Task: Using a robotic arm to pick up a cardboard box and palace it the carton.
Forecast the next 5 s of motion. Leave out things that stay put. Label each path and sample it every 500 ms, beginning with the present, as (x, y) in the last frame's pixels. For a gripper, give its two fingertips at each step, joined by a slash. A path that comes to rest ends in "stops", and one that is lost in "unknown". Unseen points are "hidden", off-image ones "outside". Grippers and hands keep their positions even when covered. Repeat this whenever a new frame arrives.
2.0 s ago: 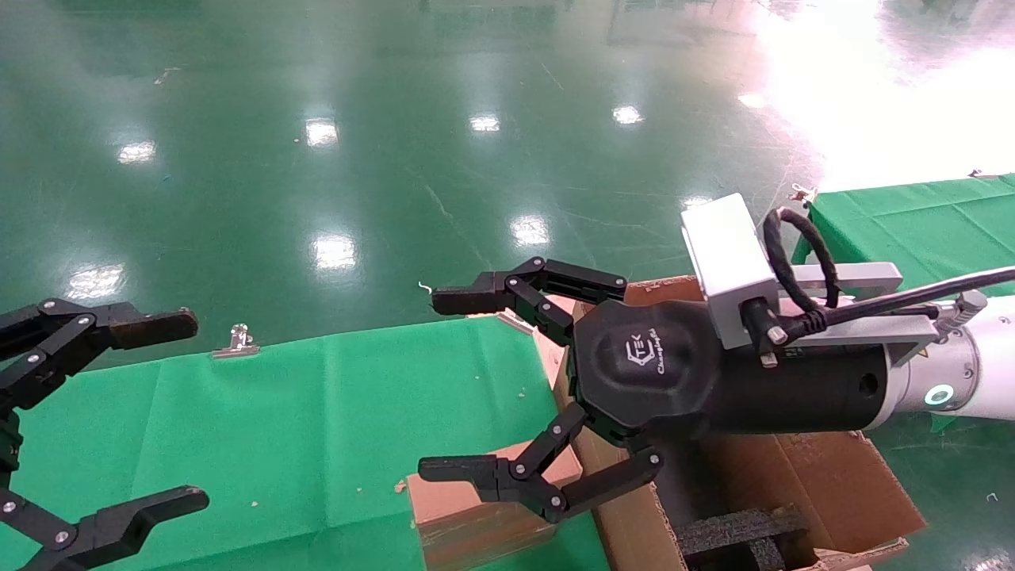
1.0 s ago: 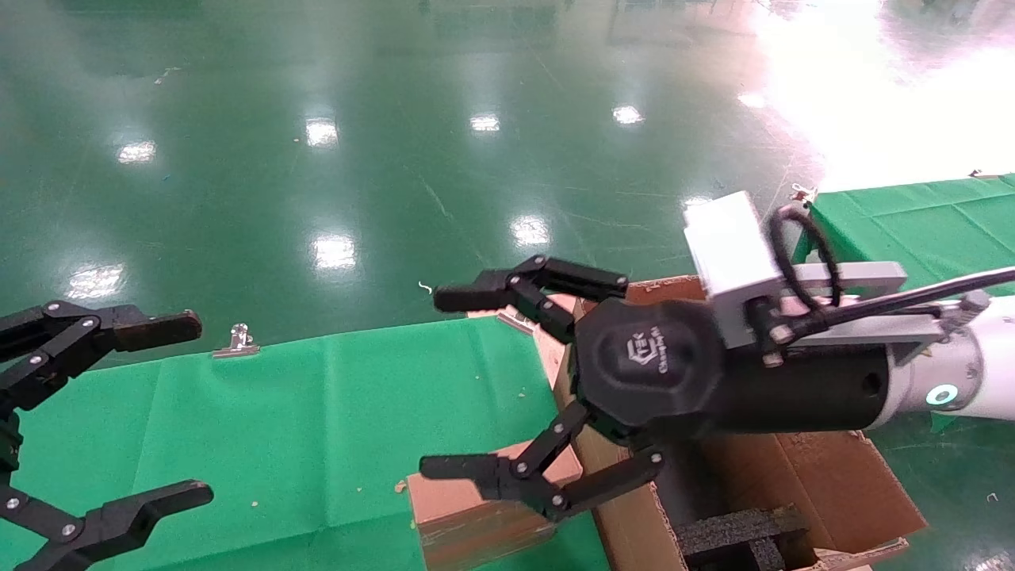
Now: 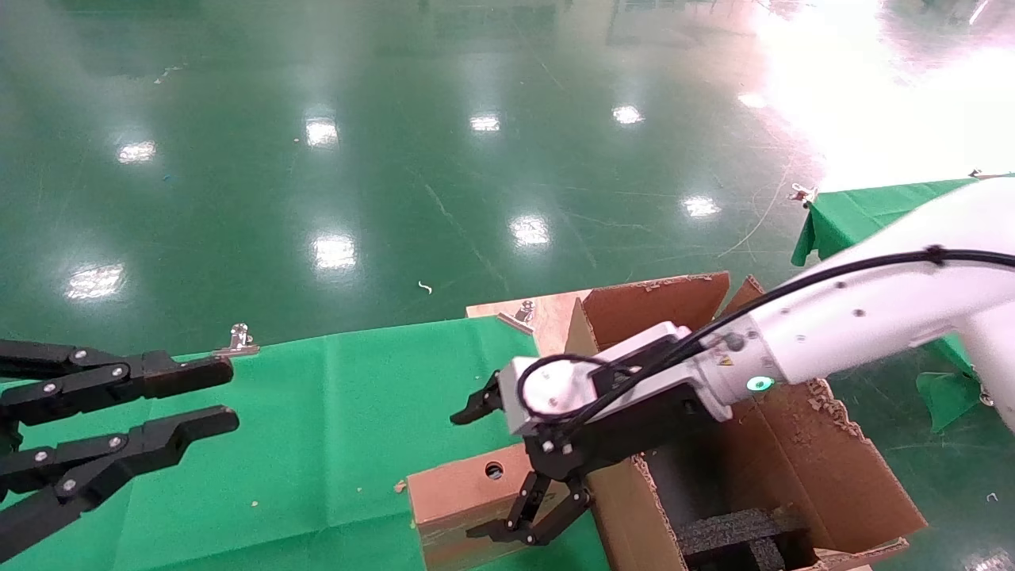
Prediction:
small brown cardboard box: (496, 506) (496, 506) (496, 506) (496, 506) (498, 505) (501, 471) (504, 330) (550, 257) (698, 255) (780, 327) (783, 409)
robot's left gripper: (152, 433)/(146, 379) (154, 411)/(153, 398) (154, 408)/(153, 400) (153, 423)/(150, 386) (142, 460)/(133, 360) (124, 489)/(114, 343) (119, 497)/(108, 340) stops
robot's right gripper: (477, 517)/(462, 429) (503, 526)/(477, 449) (519, 519)/(486, 447) (516, 516)/(485, 450) (508, 510)/(486, 463) (500, 460)/(488, 432) (505, 313)/(496, 283) (568, 245)/(561, 214) (706, 245)/(702, 215) (787, 315)/(784, 287) (792, 370)/(797, 349)

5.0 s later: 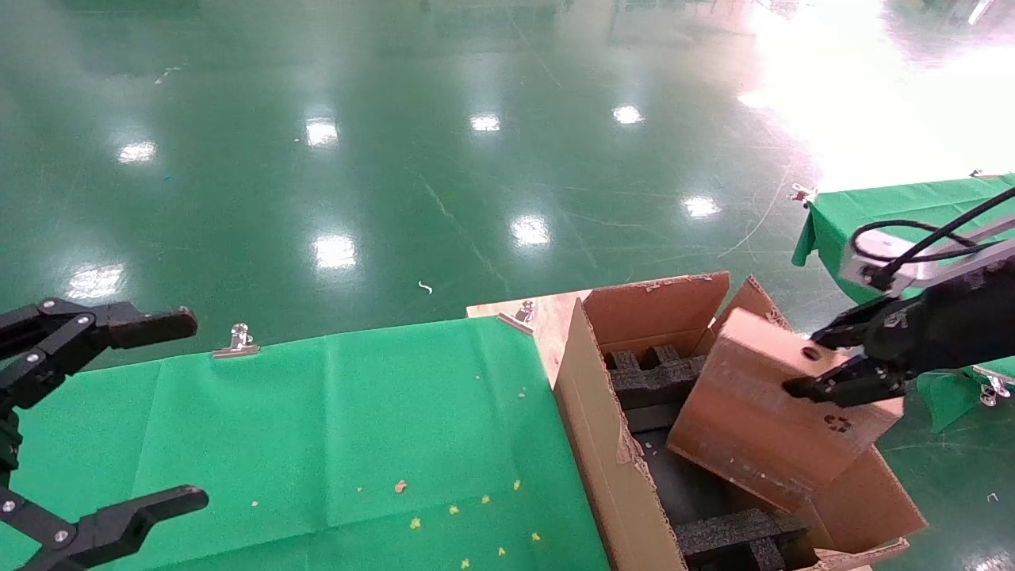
small brown cardboard box: (783, 409) (806, 398) (806, 393) (797, 380) (789, 381) (784, 402) (777, 416) (769, 427) (765, 434) (762, 439) (759, 443)
robot's right gripper: (792, 370)/(797, 349) (815, 360)/(828, 347) (819, 357)/(834, 346) (813, 338)/(830, 330) (804, 342)/(823, 335) (793, 366)/(812, 360) (780, 385)/(799, 378) (767, 404)/(786, 398) (763, 420)/(781, 414) (757, 431)/(774, 425) (752, 438)/(769, 431)

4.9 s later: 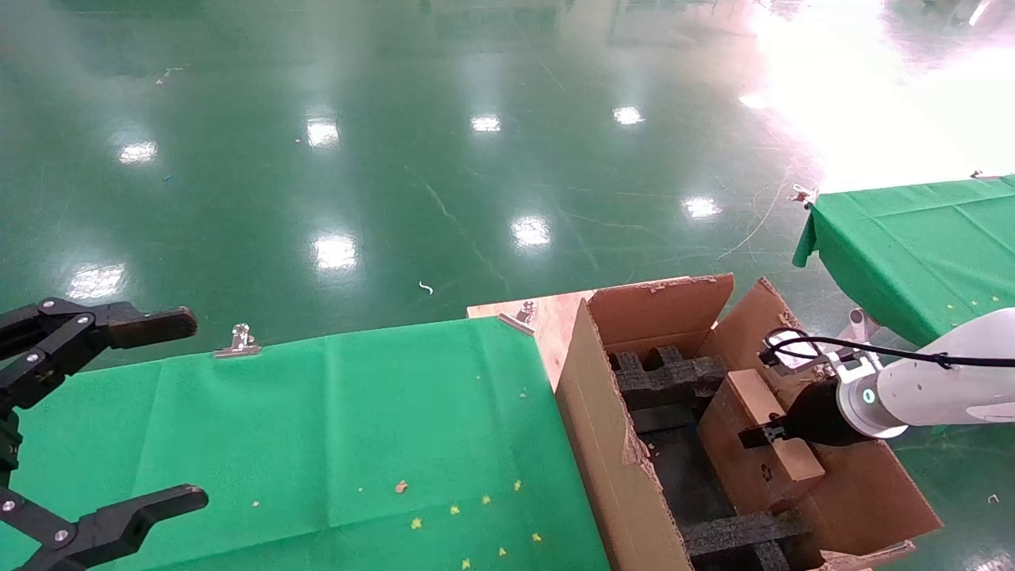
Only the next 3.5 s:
small brown cardboard box: (760, 443) (758, 445) (748, 448) (733, 457) stops
robot's right gripper: (753, 437)/(770, 430) (750, 438)/(766, 432) (748, 439)/(772, 430) (734, 408)/(774, 394) (678, 315)/(725, 302) (615, 275)/(659, 264) (568, 289)/(609, 270) (493, 321)/(528, 281)

